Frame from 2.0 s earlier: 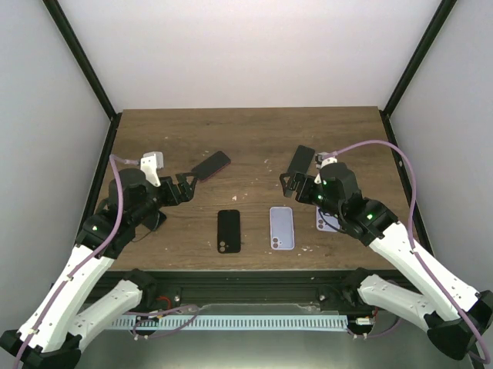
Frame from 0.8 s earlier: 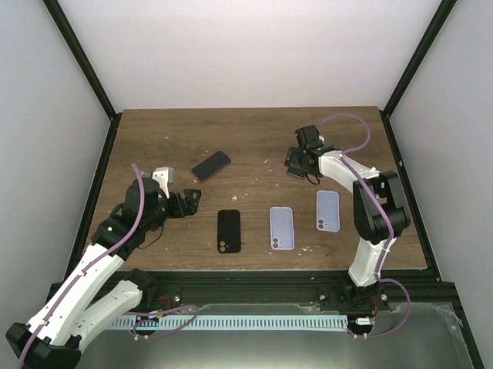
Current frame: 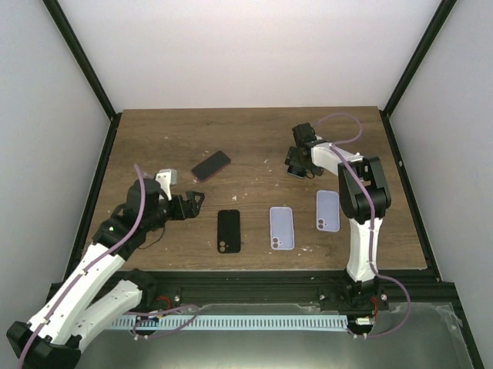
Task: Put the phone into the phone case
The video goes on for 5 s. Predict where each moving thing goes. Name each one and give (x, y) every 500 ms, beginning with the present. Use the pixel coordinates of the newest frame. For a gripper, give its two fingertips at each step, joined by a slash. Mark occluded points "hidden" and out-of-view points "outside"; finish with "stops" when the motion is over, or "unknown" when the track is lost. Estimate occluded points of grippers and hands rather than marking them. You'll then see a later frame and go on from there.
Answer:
teal-edged black phone: (301, 161) (302, 161) (303, 163) (298, 169) (295, 174) (293, 177) (294, 183) (267, 204) (236, 229) stops
robot's left gripper: (180, 197)/(204, 196) (180, 198)/(204, 197) (181, 199)/(204, 198) (183, 200)/(206, 199) (198, 215)/(217, 211) (212, 230)/(226, 225) (224, 229)/(236, 223) (222, 224)/(233, 217) (190, 210)/(212, 203) (180, 214)/(202, 207) (188, 223)/(206, 216)
robot's right gripper: (293, 160)/(316, 168) (292, 157)/(316, 165) (295, 157)/(315, 162) (286, 169)/(305, 170) (281, 178)/(302, 178) (282, 178)/(302, 179) (285, 184)/(305, 184) (261, 200)/(282, 200) (225, 226)/(245, 229) (223, 229)/(244, 233) (227, 228)/(247, 233)

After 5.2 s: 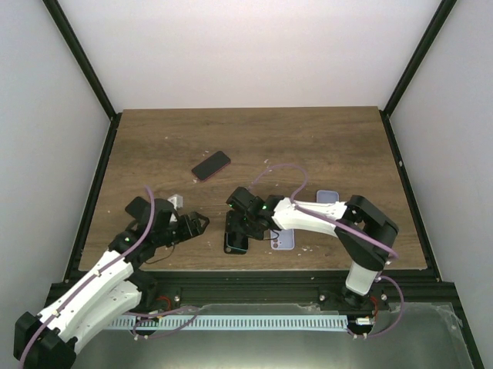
robot's left gripper: (192, 228)/(209, 221) (193, 228)/(210, 221) (194, 228)/(210, 221) (199, 229)/(213, 223) (211, 235)/(221, 231) (216, 240)/(224, 235) (219, 239)/(226, 235) (222, 238)/(226, 235) stops
robot's right gripper: (227, 227)/(248, 232) (226, 227)/(247, 232) (224, 227)/(248, 232) (231, 230)/(252, 232) (238, 240)/(252, 240) (240, 251)/(256, 248) (240, 251)/(253, 248) (242, 250)/(248, 248) (246, 239)/(254, 239) (239, 239)/(247, 240) (240, 237)/(247, 238)

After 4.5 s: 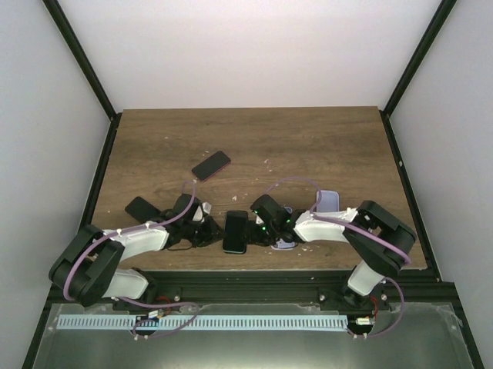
teal-edged black phone: (236, 232) (235, 231) (235, 231) (235, 231) (236, 231) (236, 231) (233, 230) (230, 228) (228, 228) (228, 227) (227, 220)
black phone case: (236, 232) (235, 232) (235, 231) (235, 231) (236, 231) (236, 231) (233, 230) (230, 229) (228, 229) (228, 227) (227, 221)
robot's left gripper: (225, 236)/(227, 235) (224, 236)/(227, 234) (224, 238)/(226, 237) (226, 239)/(227, 238) (225, 238)/(228, 236) (221, 236)/(226, 233) (224, 236)/(226, 234) (218, 237)/(222, 235) (217, 238)/(221, 235) (217, 238)/(221, 235) (212, 227)/(220, 222)
robot's right gripper: (239, 239)/(246, 240) (240, 237)/(247, 238) (242, 238)/(246, 239) (242, 238)/(245, 239) (241, 237)/(247, 238) (240, 233)/(248, 235) (237, 232)/(245, 235) (229, 226)/(236, 230) (229, 229)/(235, 232) stops

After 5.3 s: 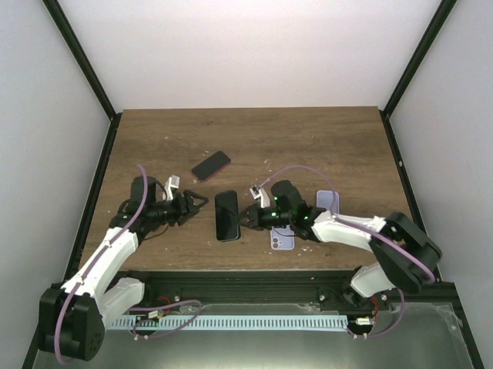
teal-edged black phone: (227, 216) (219, 209) (217, 211) (218, 214) (219, 214) (219, 210) (221, 199) (223, 196) stops
black phone case: (227, 217) (219, 210) (217, 212) (218, 214) (219, 214) (219, 210) (221, 200) (223, 196) stops
robot's left gripper: (200, 210)/(209, 201) (209, 199)/(211, 193) (209, 199)/(209, 198) (210, 200)/(210, 199) (211, 201)/(211, 200) (211, 203)/(212, 196) (216, 214)/(216, 207) (218, 212)/(218, 211) stops
robot's right gripper: (233, 220)/(235, 221) (229, 214)/(229, 214) (228, 216)/(228, 216) (227, 218)/(228, 219) (224, 224)/(226, 226) (224, 219)/(225, 221) (224, 205)/(225, 207) (225, 204)/(226, 209) (227, 209)/(229, 214) (227, 217)/(227, 218) (227, 216)/(229, 221)

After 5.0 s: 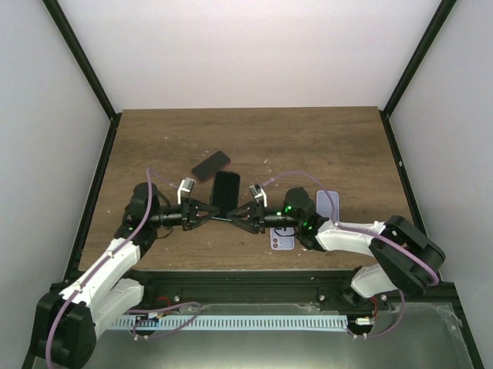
teal-edged black phone: (225, 196) (224, 198) (226, 197) (230, 198) (232, 196) (234, 201) (235, 210) (232, 229) (233, 231) (237, 230) (237, 230)
black phone case: (225, 196) (224, 198) (226, 197) (230, 198) (232, 197) (234, 201) (235, 210) (232, 229) (233, 231) (237, 230) (237, 230)
robot's left gripper: (219, 212)/(220, 211) (219, 217)/(220, 212) (218, 215)/(219, 214) (217, 218)/(219, 213) (217, 219)/(219, 214) (218, 221)/(218, 221) (214, 227)/(218, 220) (206, 222)/(216, 213) (199, 224)/(212, 215) (188, 216)/(209, 205) (148, 213)/(170, 196)
robot's right gripper: (227, 216)/(229, 221) (228, 214)/(228, 215) (230, 212)/(230, 213) (232, 213)/(233, 214) (233, 212)/(234, 213) (234, 215)/(235, 217) (236, 225)/(237, 226) (235, 242)/(237, 243) (234, 241)/(243, 245) (238, 228)/(258, 233) (244, 220)/(265, 221)

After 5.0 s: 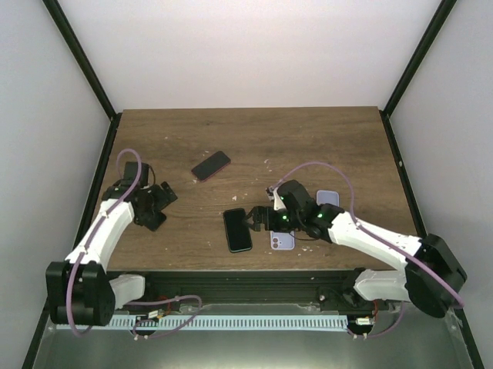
black phone: (146, 211) (146, 211) (146, 211) (146, 211) (146, 211) (146, 211) (145, 212) (147, 212) (159, 214) (174, 212) (185, 212)
robot's left gripper: (151, 213)/(174, 196) (137, 221)/(156, 201) (139, 217)/(156, 198) (138, 221)/(154, 201) (139, 221)/(154, 201) (139, 221)/(154, 201) (139, 221)/(153, 202) (139, 221)/(153, 205) (153, 220)/(169, 206) (168, 218)/(186, 207) (180, 217)/(198, 207)
robot's right gripper: (244, 221)/(265, 222) (250, 216)/(272, 216) (254, 215)/(276, 216) (257, 217)/(278, 218) (259, 218)/(279, 220) (257, 220)/(278, 223) (256, 221)/(277, 224) (259, 231)/(282, 233) (278, 223)/(296, 224) (286, 226)/(295, 226) (282, 228)/(288, 229)

